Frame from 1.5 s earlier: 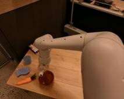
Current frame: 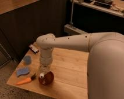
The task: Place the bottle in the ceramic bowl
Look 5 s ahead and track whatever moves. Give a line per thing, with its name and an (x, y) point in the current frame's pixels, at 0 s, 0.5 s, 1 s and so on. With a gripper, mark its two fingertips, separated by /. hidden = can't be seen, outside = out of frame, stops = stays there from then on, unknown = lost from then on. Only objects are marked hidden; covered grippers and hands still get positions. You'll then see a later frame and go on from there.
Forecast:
clear bottle with white cap: (44, 70) (45, 72) (46, 76) (45, 78) (44, 80) (44, 81) (44, 81) (44, 81) (44, 81) (45, 81) (46, 81)
robot's right gripper: (45, 70)/(46, 70) (46, 72)/(47, 72) (48, 76)/(49, 76) (47, 80)/(48, 80) (46, 82)/(47, 82) (46, 84)/(47, 83) (46, 85)/(48, 84) (40, 86)/(53, 83) (38, 86)/(54, 81) (37, 86)/(53, 81) (37, 83)/(53, 79)

